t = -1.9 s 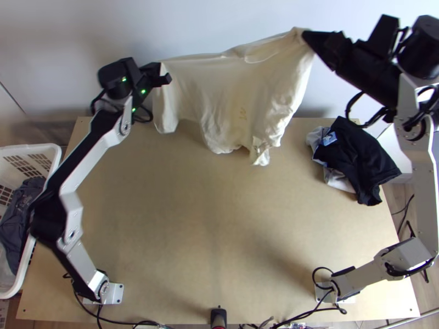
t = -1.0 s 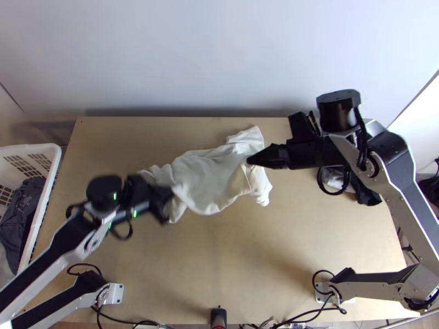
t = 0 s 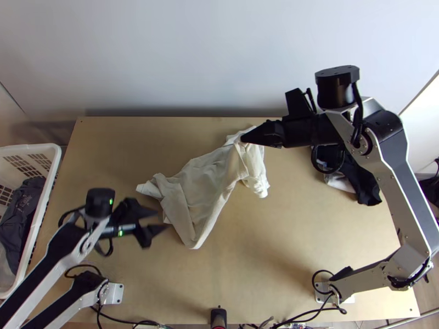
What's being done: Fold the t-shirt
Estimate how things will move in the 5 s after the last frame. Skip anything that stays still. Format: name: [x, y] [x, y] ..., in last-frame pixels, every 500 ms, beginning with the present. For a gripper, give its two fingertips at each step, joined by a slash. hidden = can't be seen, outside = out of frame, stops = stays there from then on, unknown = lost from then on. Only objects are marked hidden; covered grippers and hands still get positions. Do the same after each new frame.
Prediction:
robot's left gripper: [158, 213]/[168, 227] [151, 191]/[165, 196] [167, 193]/[180, 198] [170, 192]/[181, 196] [175, 189]/[175, 189] [172, 197]/[178, 200] [170, 190]/[176, 193] [170, 193]/[176, 197] [170, 196]/[178, 200] [175, 192]/[175, 192] [166, 195]/[177, 201]
robot's right gripper: [239, 137]/[239, 137] [235, 135]/[236, 135] [236, 134]/[236, 134] [235, 132]/[235, 132] [235, 131]/[236, 132] [239, 131]/[239, 131] [240, 128]/[241, 128] [240, 124]/[240, 124] [241, 120]/[241, 121] [241, 120]/[241, 120] [244, 122]/[244, 122]

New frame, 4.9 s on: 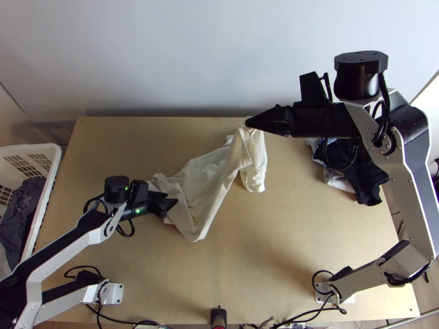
cream t-shirt: [210, 179] [210, 179] [212, 179] [216, 169] [224, 135] [224, 104] [223, 74] [220, 78] [214, 122] [213, 159] [210, 198]
robot's left gripper: [167, 197]/[178, 202] [168, 190]/[180, 195] [178, 199]/[184, 201] [162, 166]/[162, 166] [117, 118]/[117, 118] [90, 69]/[90, 69] [84, 47]/[84, 47] [65, 56]/[65, 56] [89, 104]/[89, 104] [117, 161]/[117, 161] [79, 184]/[79, 184]
robot's right gripper: [243, 121]/[244, 122] [244, 122]/[244, 122] [249, 123]/[249, 123] [255, 114]/[256, 114] [312, 43]/[312, 44] [331, 16]/[331, 16] outside outside [327, 93]/[328, 93] [304, 160]/[304, 160] [331, 185]/[331, 184]

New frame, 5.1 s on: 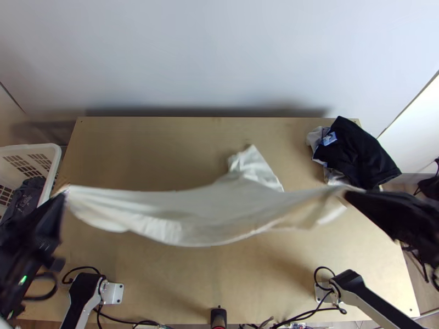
cream t-shirt: [209, 206] [223, 282] [223, 250] [207, 219] [203, 199] [201, 178] [199, 179] [199, 187] [199, 193] stops
robot's left gripper: [65, 191]/[65, 191] outside [4, 194]/[4, 194] [79, 163]/[79, 163] [111, 137]/[111, 137] [115, 119]/[115, 119] [118, 126]/[118, 126] [118, 140]/[118, 140] [113, 157]/[113, 157] [109, 166]/[113, 166] [105, 183]/[125, 186]
robot's right gripper: [345, 193]/[345, 192] outside [384, 141]/[383, 141] [289, 123]/[289, 123] [275, 114]/[276, 114] [276, 96]/[276, 96] [271, 112]/[271, 112] [261, 138]/[261, 139] [264, 161]/[264, 161] [256, 189]/[260, 189] [252, 212]/[270, 208]

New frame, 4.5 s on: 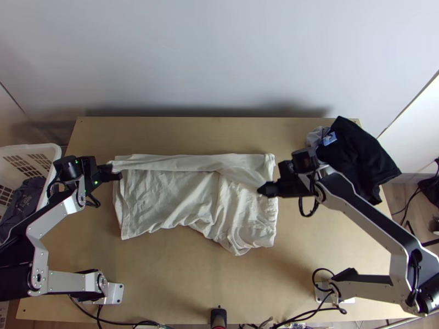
cream t-shirt: [199, 196] [199, 196] [199, 196] [199, 196] [199, 196] [198, 194] [197, 191] [197, 187] [195, 180] [194, 175] [194, 173]
robot's left gripper: [109, 166]/[113, 166] [105, 183]/[125, 186] [107, 208]/[127, 213] [112, 220]/[129, 224] [117, 228]/[133, 231] [122, 230]/[138, 231] [136, 227]/[136, 227] [130, 215]/[130, 215] [112, 184]/[112, 184] [108, 172]/[108, 172] [114, 167]/[114, 167]
robot's right gripper: [256, 189]/[260, 189] [252, 212]/[270, 208] [262, 231]/[281, 229] [262, 235]/[281, 235] [260, 237]/[280, 238] [251, 244]/[271, 244] [255, 230]/[256, 230] [257, 200]/[257, 200] [257, 172]/[258, 173] [257, 160]/[257, 160] [258, 159]/[258, 159]

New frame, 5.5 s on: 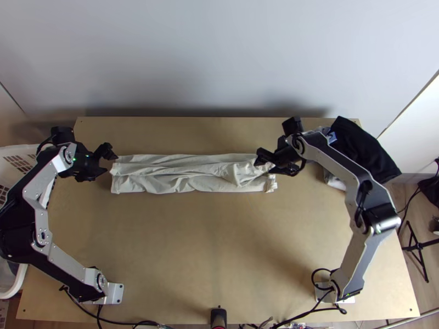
cream t-shirt: [194, 173] [194, 173] [194, 173] [195, 173] [196, 173] [194, 174] [188, 177] [189, 177] [193, 177] [204, 175] [214, 173]
robot's left gripper: [105, 171]/[118, 157] [104, 179]/[116, 164] [111, 180]/[122, 166] [109, 177]/[122, 165] [115, 178]/[129, 168] [133, 179]/[134, 179] [107, 178]/[107, 177] [116, 175]/[116, 175] [148, 170]/[149, 170] [185, 175]/[186, 175] [214, 160]/[215, 160]
robot's right gripper: [253, 163]/[269, 170] [258, 154]/[278, 162] [270, 145]/[288, 156] [275, 141]/[292, 153] [279, 138]/[295, 152] [283, 139]/[299, 152] [287, 143]/[303, 156] [288, 145]/[303, 159] [290, 150]/[305, 163] [291, 164]/[306, 177] [295, 174]/[309, 188]

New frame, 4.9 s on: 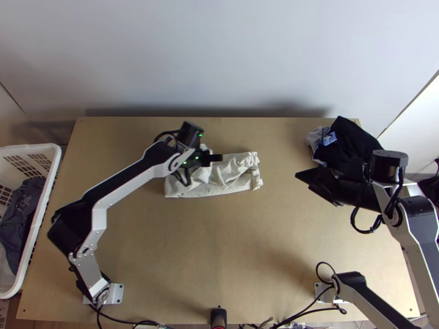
cream t-shirt: [212, 173] [220, 173] [224, 172] [224, 172] [224, 172] [224, 172] [224, 172] [224, 172] [223, 172] [229, 164] [234, 157]
robot's left gripper: [209, 161]/[210, 161] [236, 162]/[237, 162] [244, 164]/[261, 164] [250, 143]/[271, 140] [225, 121]/[248, 118] [179, 138]/[203, 139] [133, 147]/[157, 145] [104, 150]/[129, 147] [78, 156]/[104, 150] [67, 171]/[93, 164] [68, 183]/[93, 176]
robot's right gripper: [294, 173]/[308, 186] [296, 180]/[311, 193] [297, 187]/[312, 200] [297, 190]/[311, 203] [291, 199]/[305, 210] [276, 197]/[292, 206] [262, 184]/[276, 195] [244, 175]/[260, 186] [224, 174]/[241, 183] [224, 183]/[229, 184] [228, 161]/[229, 161]

